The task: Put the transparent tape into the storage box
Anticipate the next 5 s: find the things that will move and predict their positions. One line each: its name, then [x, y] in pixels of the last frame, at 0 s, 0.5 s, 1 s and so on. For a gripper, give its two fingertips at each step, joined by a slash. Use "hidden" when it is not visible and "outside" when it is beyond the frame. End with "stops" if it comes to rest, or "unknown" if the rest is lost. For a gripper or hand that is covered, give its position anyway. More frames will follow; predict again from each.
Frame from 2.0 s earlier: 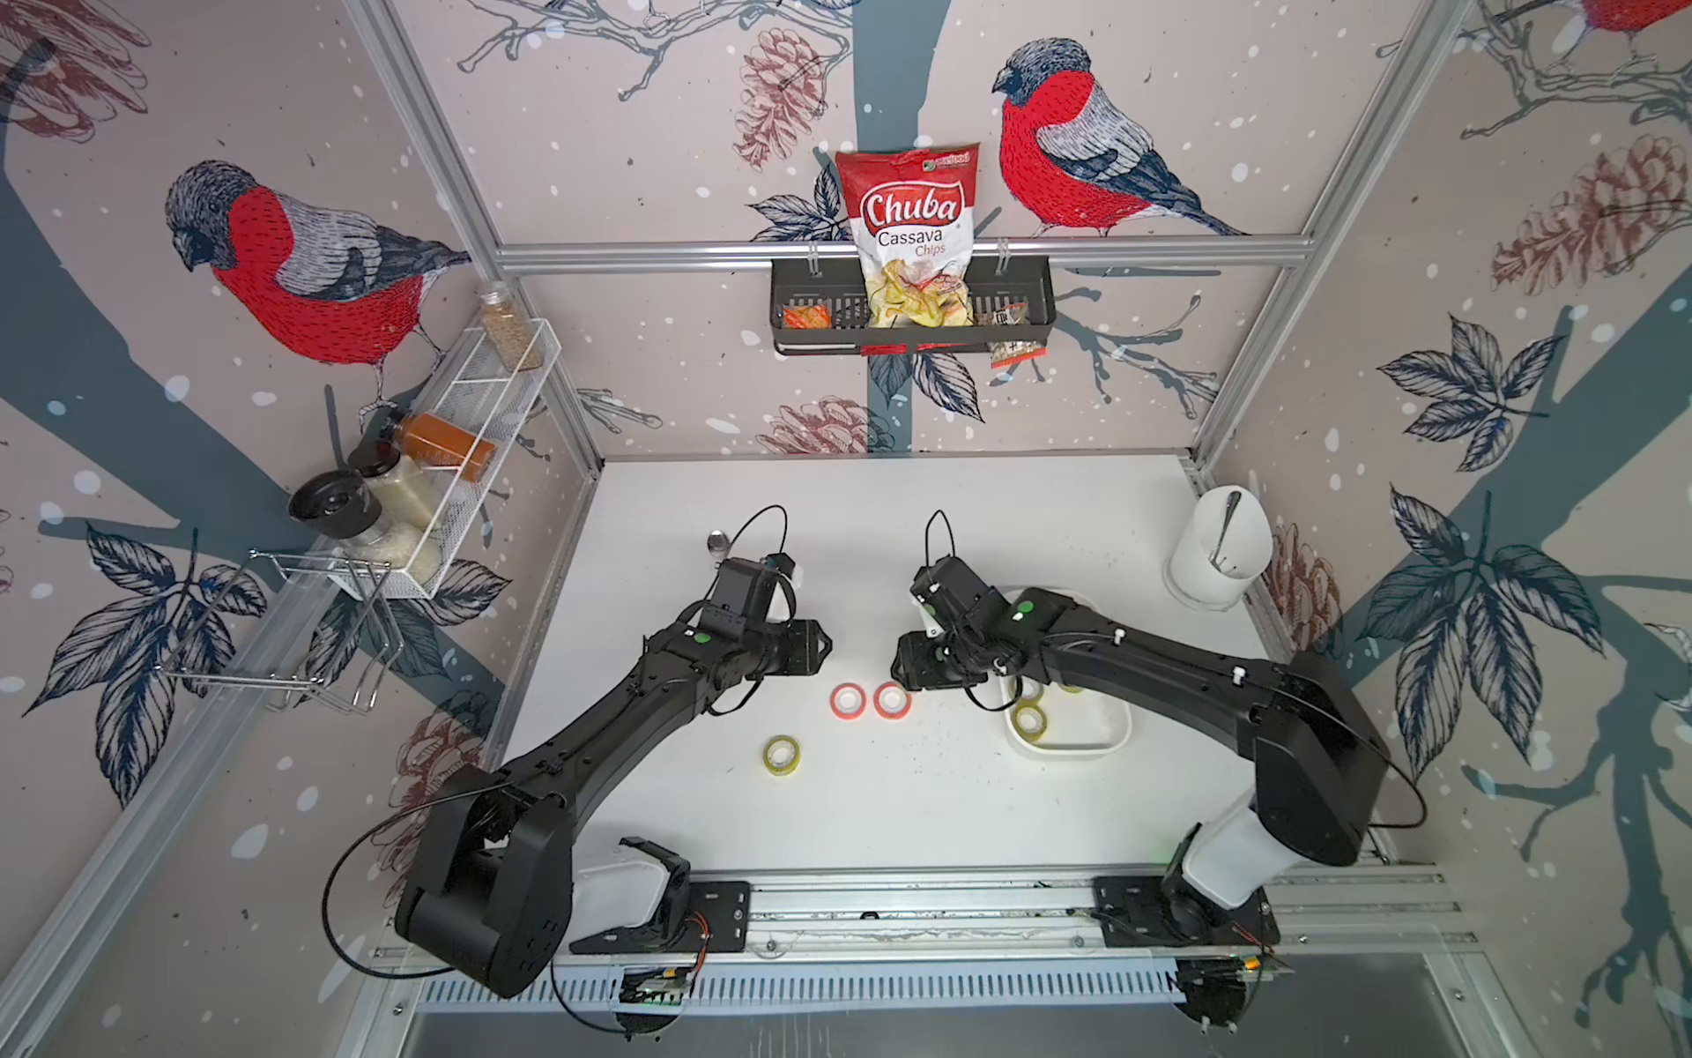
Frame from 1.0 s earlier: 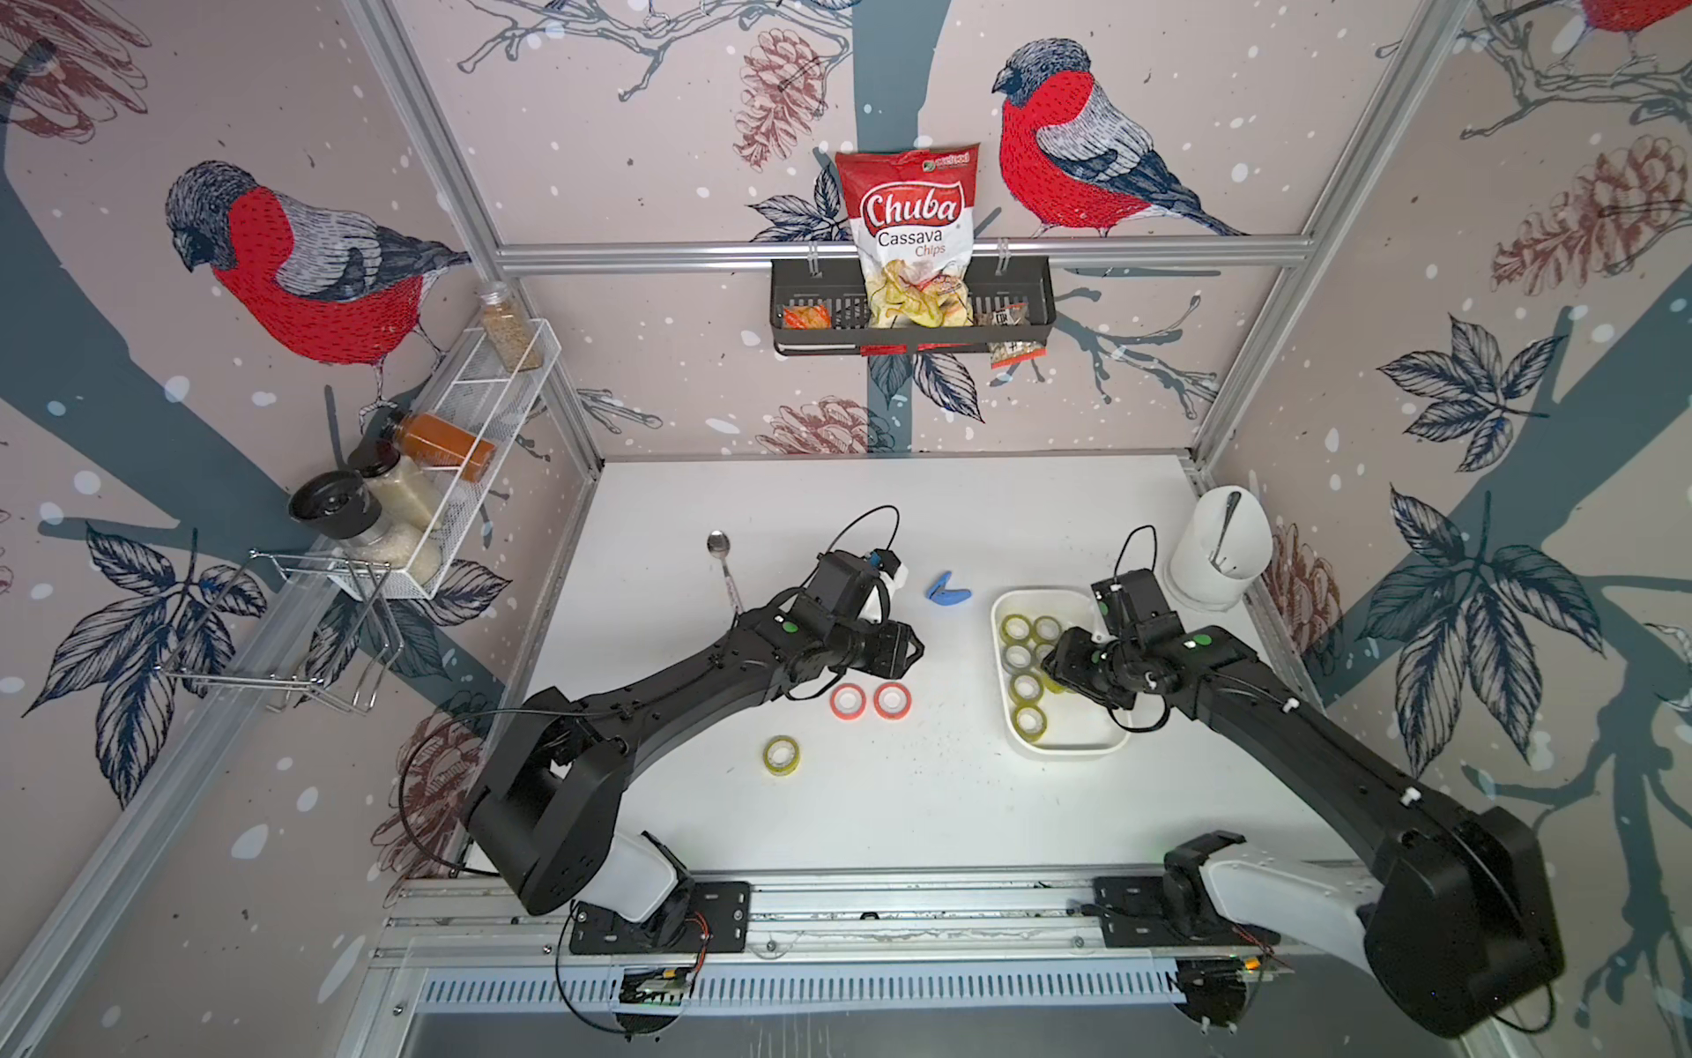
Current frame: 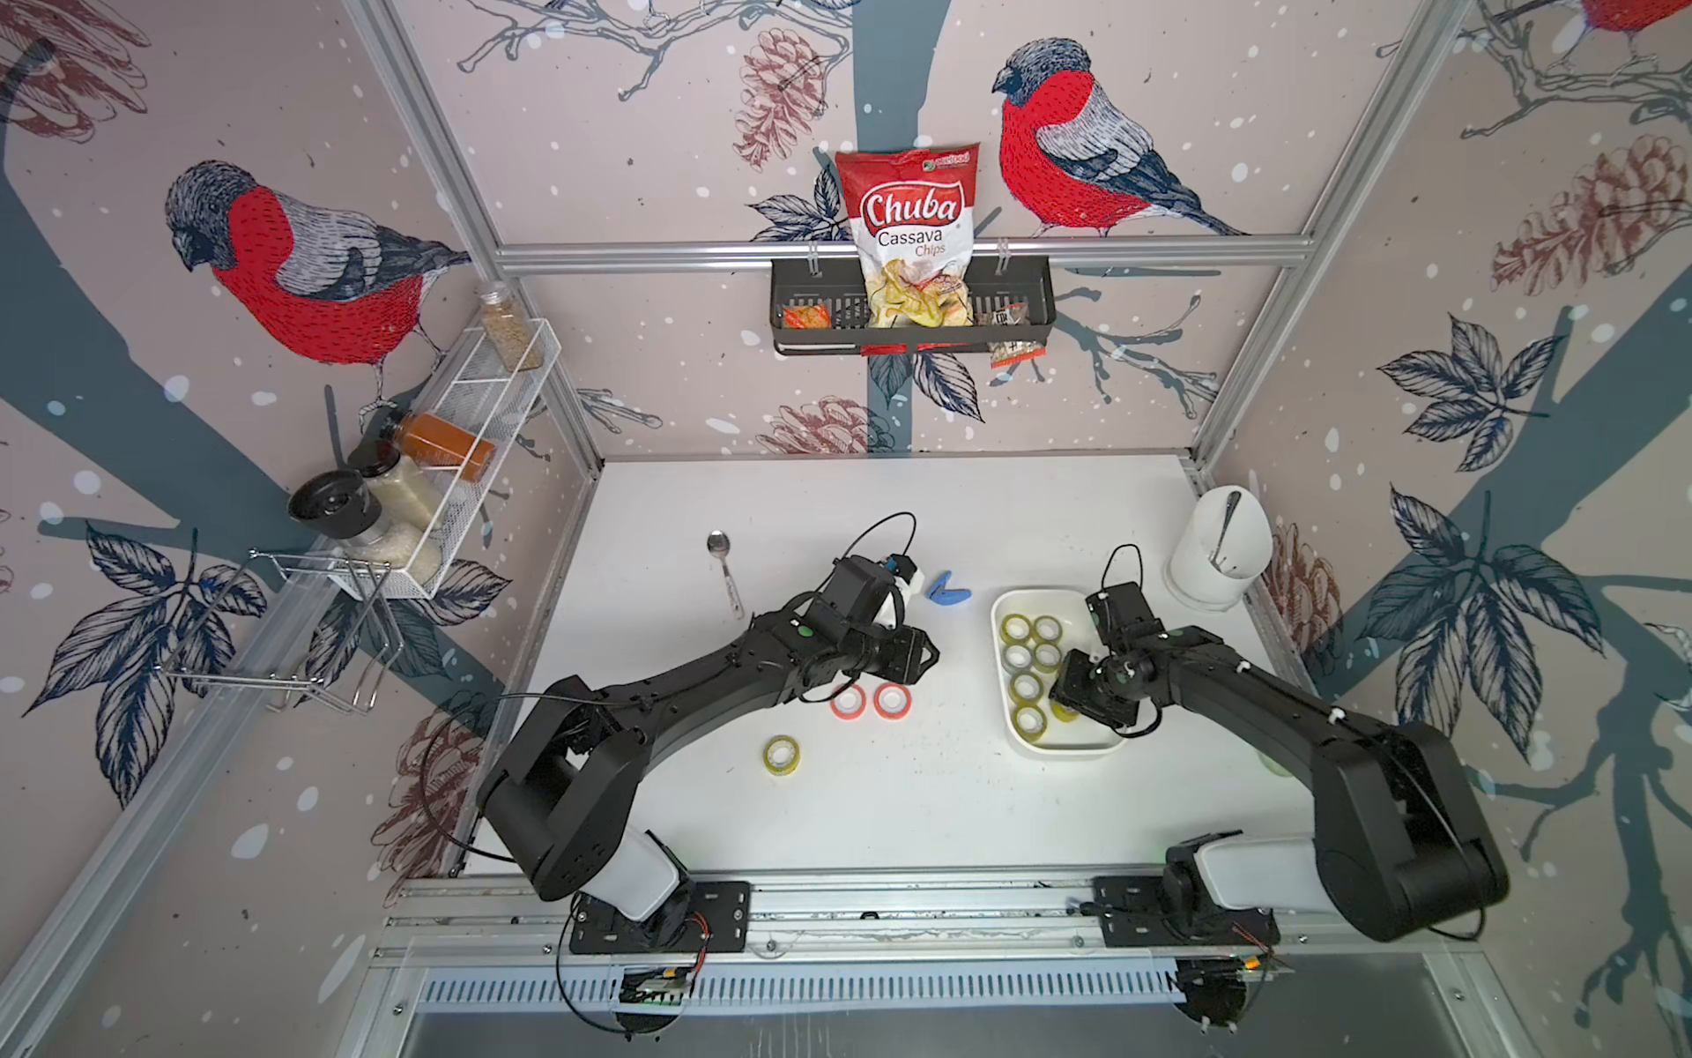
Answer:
robot's left gripper: [912, 649]/[937, 657] [915, 647]/[939, 655] [910, 638]/[936, 645] [866, 629]/[889, 631] [794, 629]/[816, 624] [758, 640]/[782, 630] [733, 661]/[754, 648] [731, 656]/[750, 644] [731, 656]/[750, 644] [733, 655]/[752, 643] [745, 655]/[764, 644]
robot's right gripper: [1051, 695]/[1079, 708] [1045, 680]/[1080, 697] [1050, 648]/[1084, 661] [1001, 654]/[1035, 656] [949, 676]/[982, 669] [883, 710]/[915, 692] [806, 768]/[838, 734] [782, 770]/[813, 731] [762, 784]/[791, 742] [777, 765]/[796, 739] [807, 739]/[829, 717]

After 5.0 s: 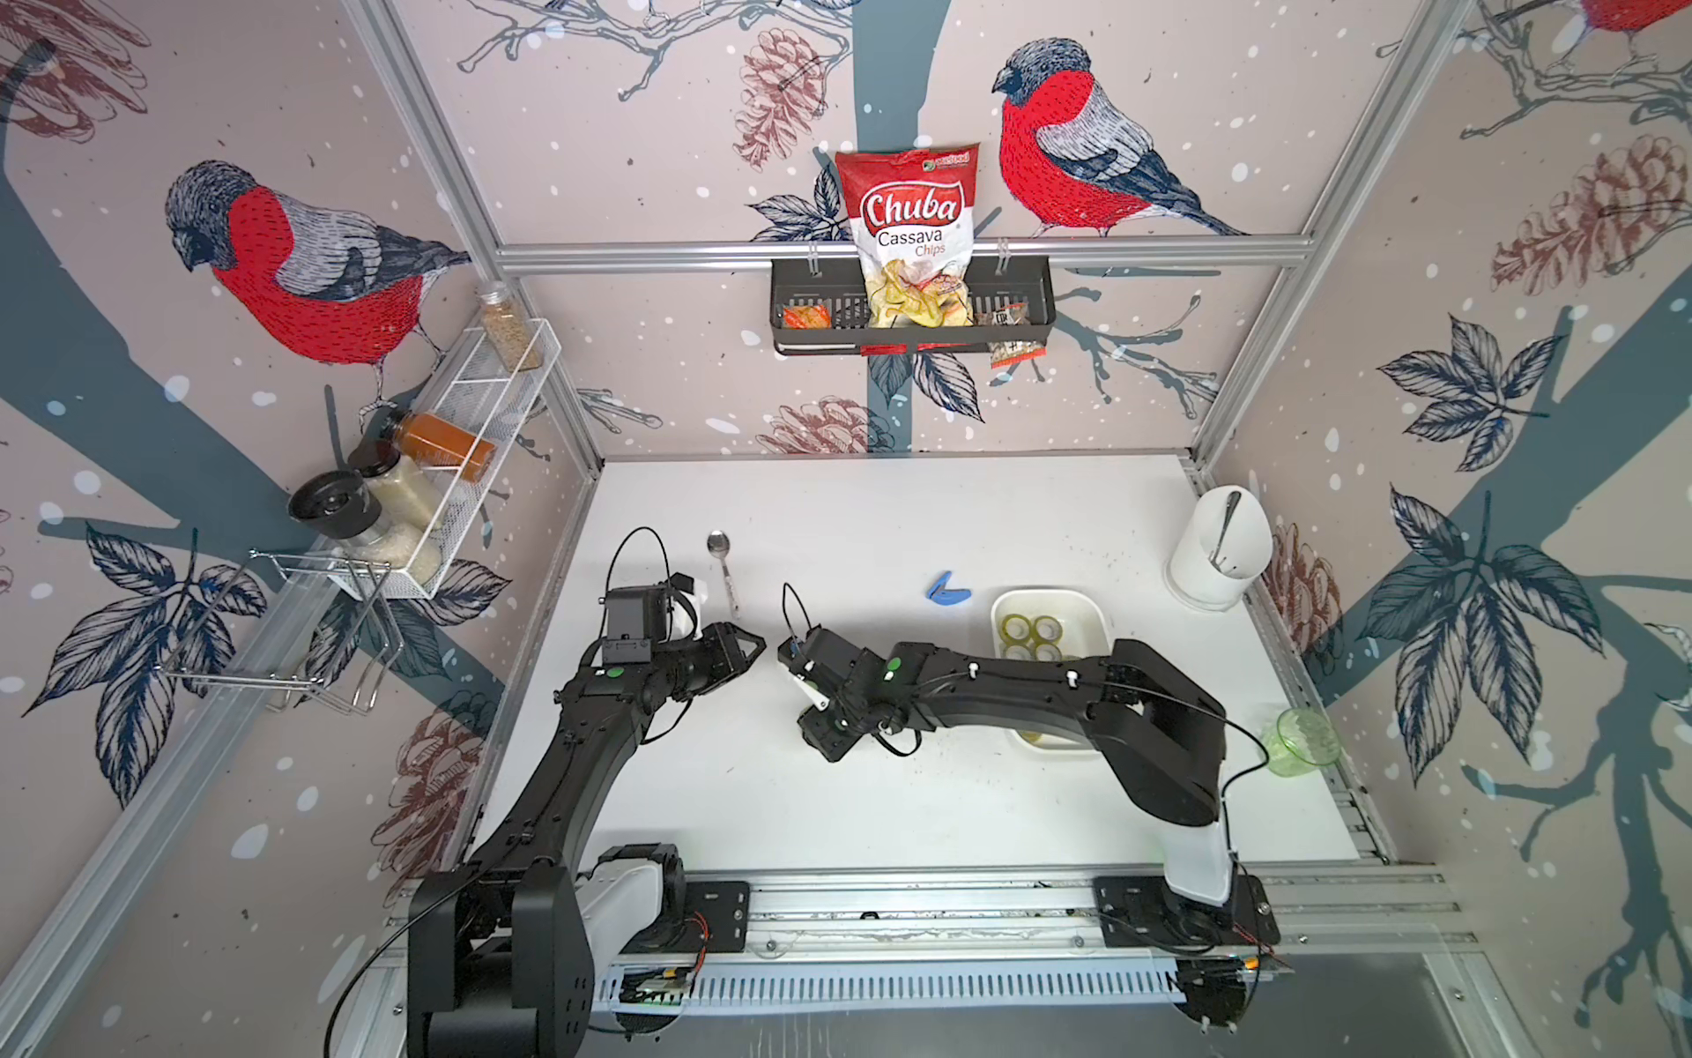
robot's left gripper: [745, 655]/[764, 644] [780, 659]/[799, 651] [824, 649]/[844, 644] [871, 644]/[892, 643] [894, 631]/[916, 630] [893, 629]/[915, 629] [891, 632]/[912, 632] [889, 635]/[910, 635] [884, 633]/[906, 634] [876, 635]/[897, 636] [844, 654]/[867, 653]
robot's right gripper: [807, 739]/[829, 717] [871, 694]/[896, 683] [946, 657]/[973, 656] [1038, 650]/[1065, 659] [1048, 631]/[1076, 641] [1054, 624]/[1083, 632] [1054, 630]/[1084, 635] [1025, 624]/[1055, 628] [1003, 623]/[1034, 628] [999, 606]/[1038, 614] [964, 629]/[1000, 624]

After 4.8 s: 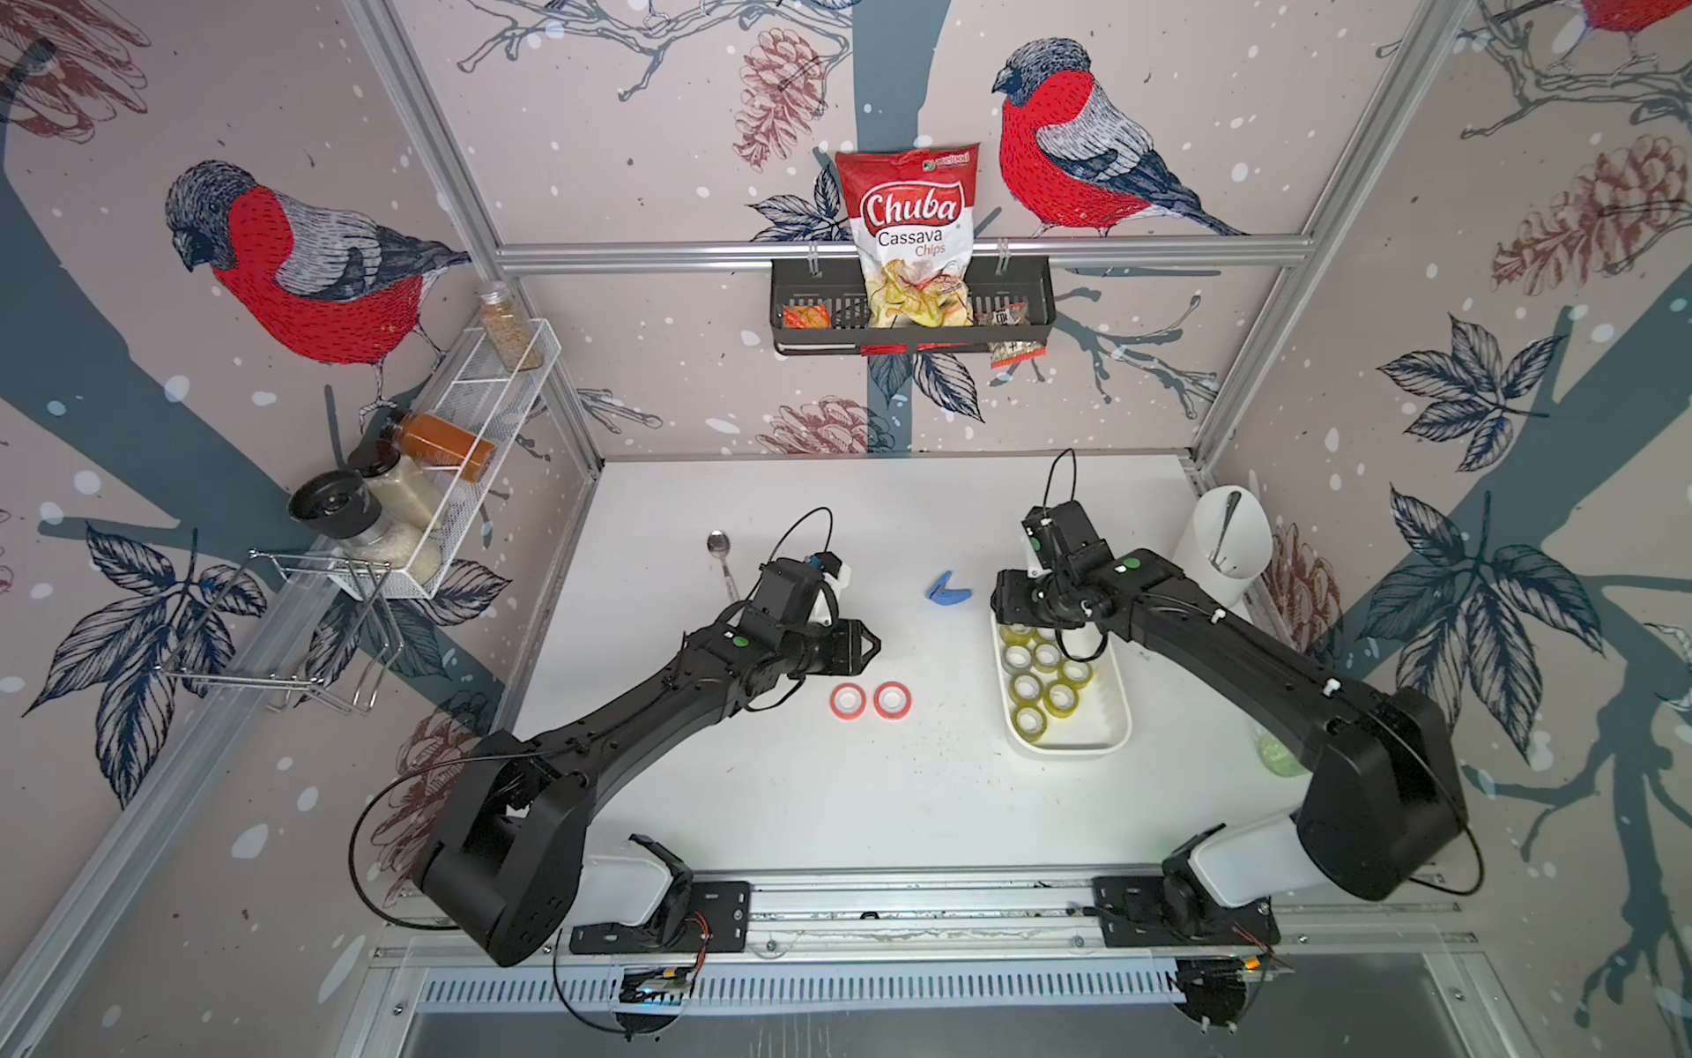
red tape roll: [891, 698] [891, 698] [891, 698] hidden hidden hidden hidden hidden hidden [1034, 667] [1025, 660]
robot's left gripper: [857, 645]/[878, 645] [833, 667]/[856, 664] [814, 677]/[837, 673] [806, 686]/[828, 681] [802, 687]/[824, 682] [801, 687]/[823, 682] [810, 675]/[831, 671] [853, 661]/[874, 660] [895, 647]/[916, 650] stops
robot's right gripper: [991, 603]/[1028, 606] [934, 671]/[974, 656] [900, 716]/[940, 689] [874, 720]/[916, 689] [874, 715]/[913, 689] [878, 708]/[907, 688] [885, 673]/[916, 657] [947, 627]/[982, 624] [1024, 645]/[1059, 652] [1020, 662]/[1055, 668] [1005, 649]/[1046, 656]

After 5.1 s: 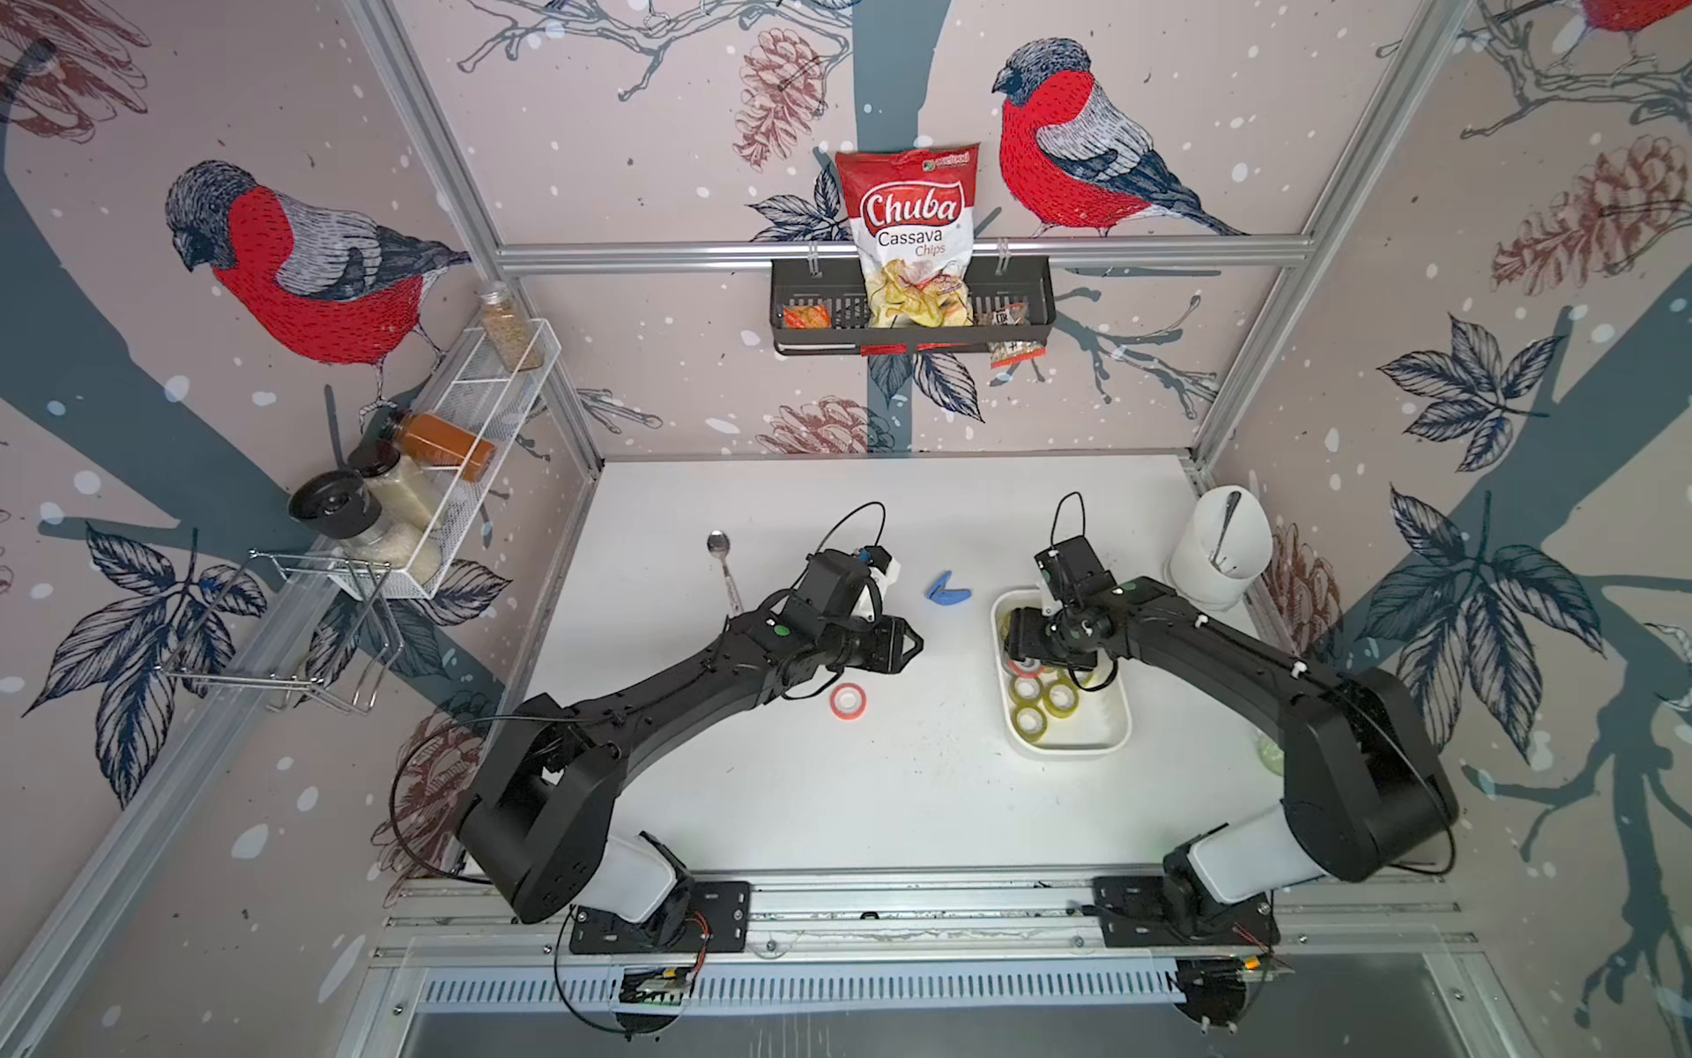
red tape roll: [846, 698] [846, 698] [846, 698] [846, 698] [846, 698] [846, 698] [851, 696] hidden hidden [936, 635] [1030, 660]
robot's left gripper: [900, 642]/[921, 645] [878, 659]/[900, 662] [831, 678]/[855, 676] [818, 701]/[840, 700] [821, 698]/[844, 697] [829, 698]/[848, 699] [834, 690]/[850, 692] [834, 685]/[844, 687] [843, 669]/[853, 671] [913, 628]/[923, 630] [1002, 643]/[1012, 647]
robot's right gripper: [1006, 646]/[1047, 653] [987, 633]/[1025, 631] [949, 653]/[986, 641] [957, 648]/[993, 637] [972, 646]/[1009, 637] [981, 639]/[1017, 632] [993, 629]/[1030, 625] [1004, 624]/[1040, 622] [1052, 616]/[1087, 625] [1089, 614]/[1123, 631] [1108, 619]/[1140, 641]

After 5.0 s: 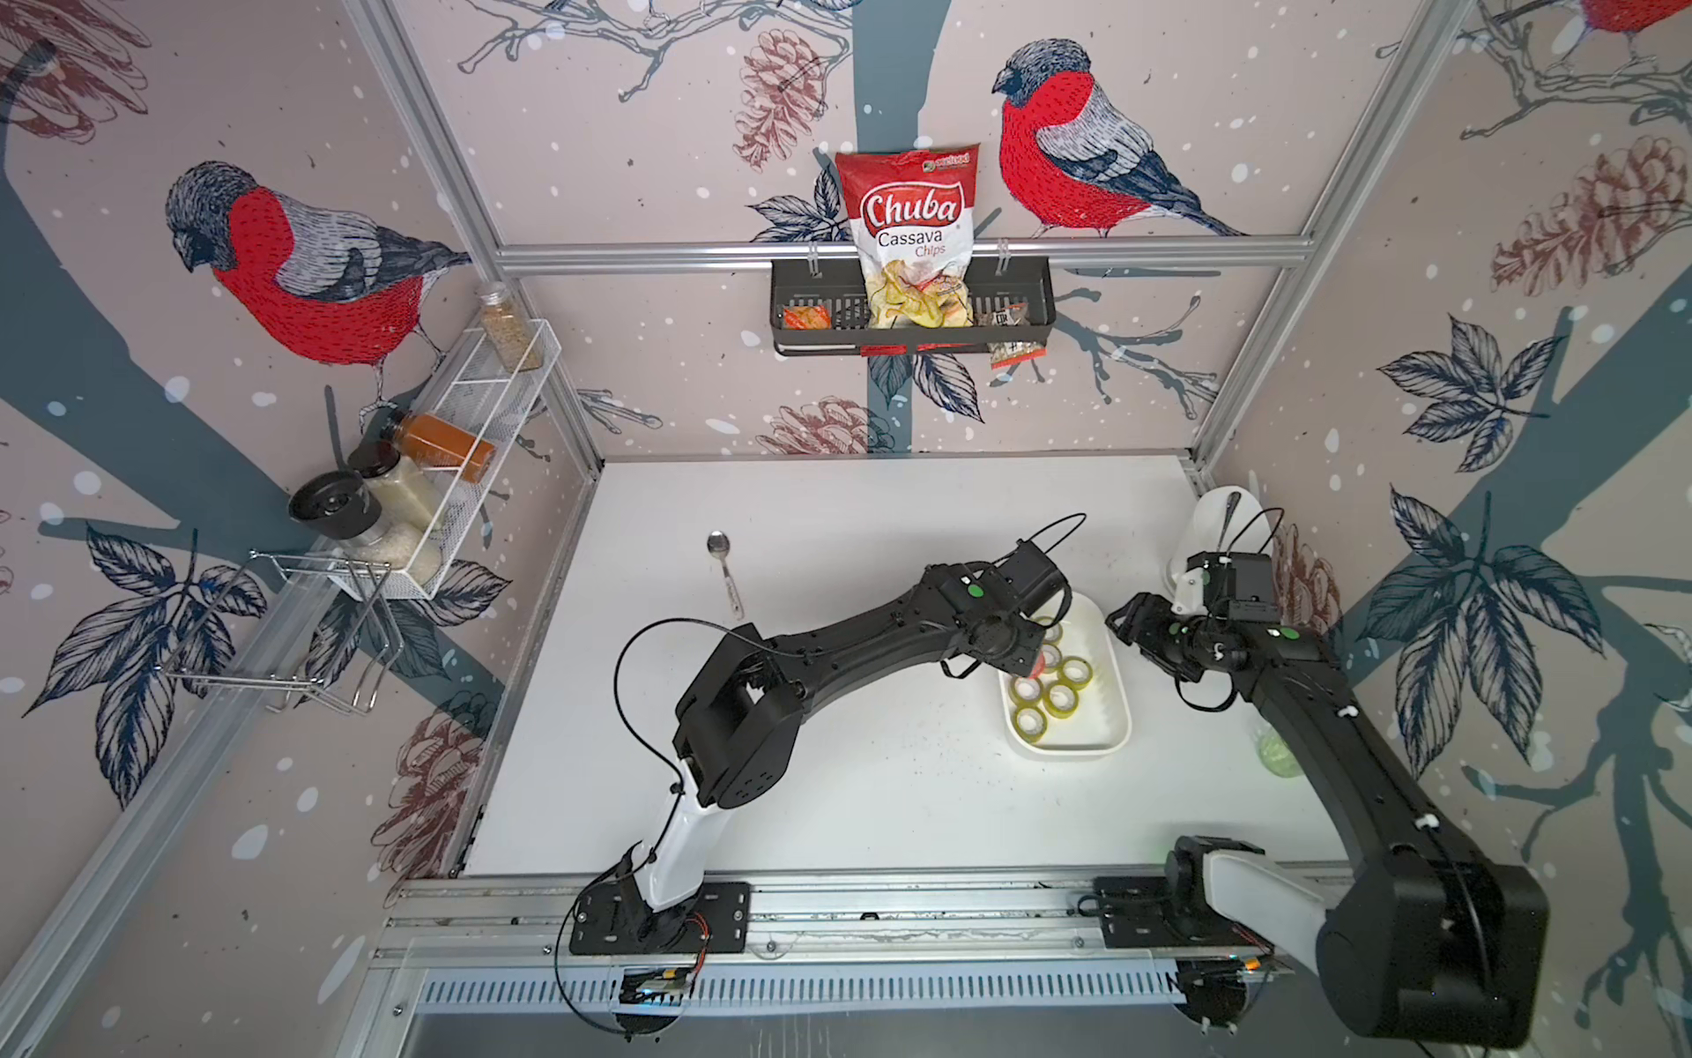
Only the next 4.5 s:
red tape roll: [1036, 661] [1044, 684] [1037, 699] stops
robot's left gripper: [1005, 645]/[1015, 649] [1031, 663]/[1041, 667] [1015, 692]/[1025, 697] [1015, 683]/[1036, 693] [1021, 633]/[1074, 657] [926, 597]/[988, 616] [713, 571]/[775, 564] [630, 614]/[690, 594] [647, 597]/[706, 586] [660, 600]/[721, 596]
robot's right gripper: [1108, 619]/[1140, 641] [1116, 617]/[1147, 640] [1115, 617]/[1145, 640] [1117, 615]/[1148, 637] [1118, 603]/[1160, 627] [1111, 580]/[1165, 607] [1112, 584]/[1171, 601] stops

